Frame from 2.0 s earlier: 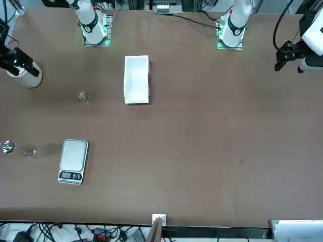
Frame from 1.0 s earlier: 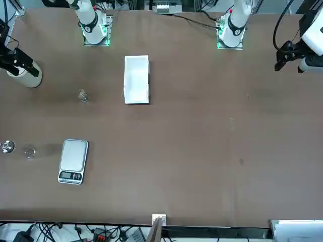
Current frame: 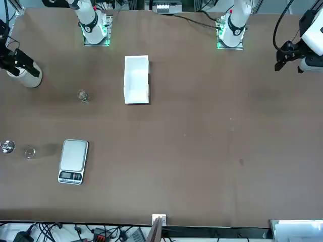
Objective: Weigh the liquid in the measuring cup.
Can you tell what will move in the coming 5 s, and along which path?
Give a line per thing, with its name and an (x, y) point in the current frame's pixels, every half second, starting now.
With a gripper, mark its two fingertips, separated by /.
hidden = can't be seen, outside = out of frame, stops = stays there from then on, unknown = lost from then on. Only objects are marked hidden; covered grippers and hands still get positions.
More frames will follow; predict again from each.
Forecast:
left gripper: (38, 76)/(18, 75) (38, 81)/(18, 76) (50, 94)/(33, 86) (69, 108)/(62, 96) (82, 116)/(81, 103) (86, 116)/(85, 101) (88, 112)/(86, 97) (88, 111)/(86, 96) (88, 109)/(86, 95) (86, 108)/(85, 94) (84, 106)/(85, 92)

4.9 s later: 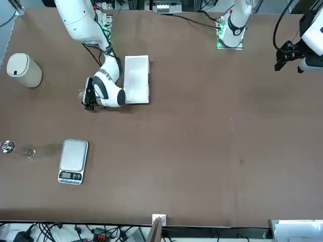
small clear measuring cup: (83, 96) (83, 96) (83, 96) (83, 96) (83, 96) (82, 96) (78, 99) (68, 109) (60, 121) (61, 132) (64, 140)
left gripper: (85, 107)/(85, 93) (82, 105)/(84, 91) (80, 103)/(84, 90) (80, 103)/(84, 89) (80, 102)/(83, 90) (79, 102)/(82, 91) (74, 106)/(77, 94) (65, 117)/(69, 103) (58, 130)/(60, 116) (60, 141)/(60, 127) (65, 149)/(63, 134)

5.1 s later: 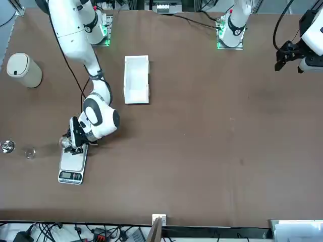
small clear measuring cup: (65, 142) (67, 146) (69, 151) (70, 152) (71, 153) (72, 154) hidden (72, 154) stops
left gripper: (66, 151)/(64, 136) (67, 155)/(64, 140) (69, 159)/(65, 145) (69, 160)/(65, 144) (69, 160)/(64, 144) (70, 161)/(64, 144) (63, 155)/(55, 137) (52, 144)/(40, 126) (42, 127)/(24, 113) (39, 101)/(18, 97) (35, 85)/(14, 85)

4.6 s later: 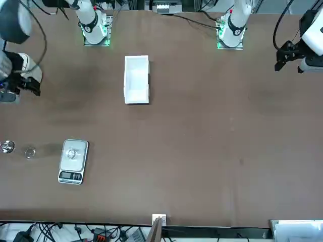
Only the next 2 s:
left gripper: (39, 95)/(17, 93) (34, 81)/(13, 82) (30, 72)/(10, 75) (28, 67)/(8, 69) (26, 61)/(6, 64)

